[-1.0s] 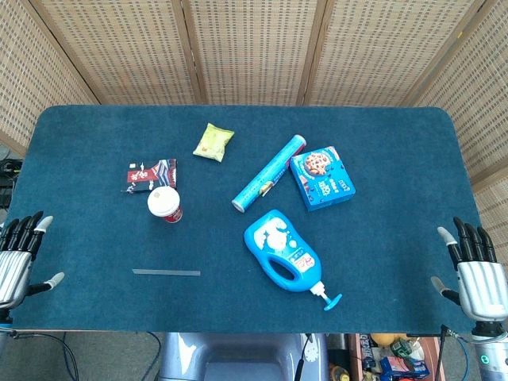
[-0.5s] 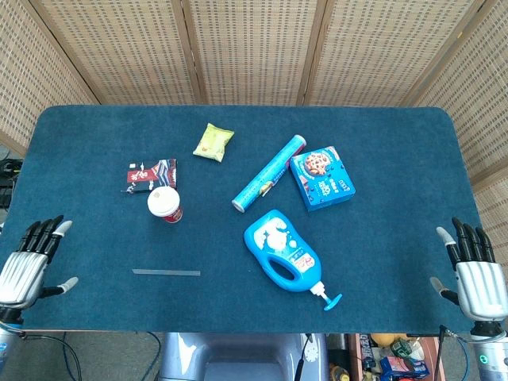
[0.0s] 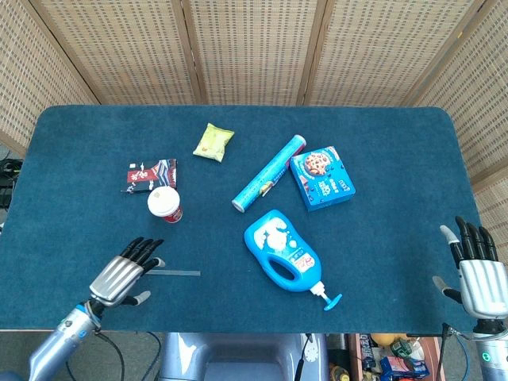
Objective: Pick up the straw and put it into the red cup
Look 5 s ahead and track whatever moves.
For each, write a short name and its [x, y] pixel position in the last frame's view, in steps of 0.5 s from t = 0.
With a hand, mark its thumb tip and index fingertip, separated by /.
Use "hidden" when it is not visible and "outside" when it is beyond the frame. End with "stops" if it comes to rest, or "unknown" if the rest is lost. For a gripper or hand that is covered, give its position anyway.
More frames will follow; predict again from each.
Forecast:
clear plastic straw: [166, 272] [166, 272] [166, 272] [166, 272] [165, 273] [169, 264] [175, 262] [157, 239] [139, 191] [136, 181] [140, 178]
left hand: [149, 293]/[164, 264] [183, 276]/[191, 264] [188, 277]/[195, 267] [191, 276]/[198, 268] [193, 276]/[198, 268] [194, 275]/[198, 271] [197, 273]/[200, 268] [177, 248]/[180, 245] [148, 202]/[151, 195] [133, 180]/[134, 174] [136, 176]/[137, 171]

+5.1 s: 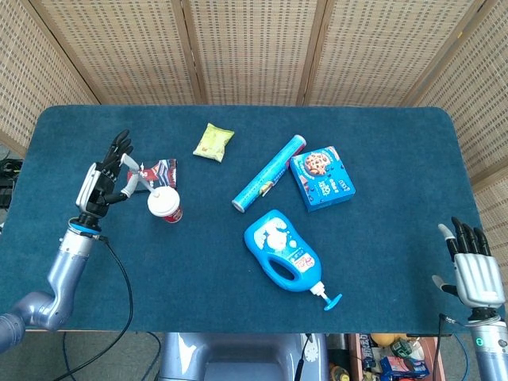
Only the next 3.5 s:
clear plastic straw: [141, 178] [142, 178] [143, 178] [142, 180] [150, 189] [159, 196] stops
left hand: [136, 175]/[138, 171] [138, 176]/[139, 171] [140, 175]/[142, 171] [139, 177]/[140, 172] [144, 182]/[145, 178] [144, 187]/[133, 155] [131, 194]/[115, 147] [99, 230]/[82, 173]

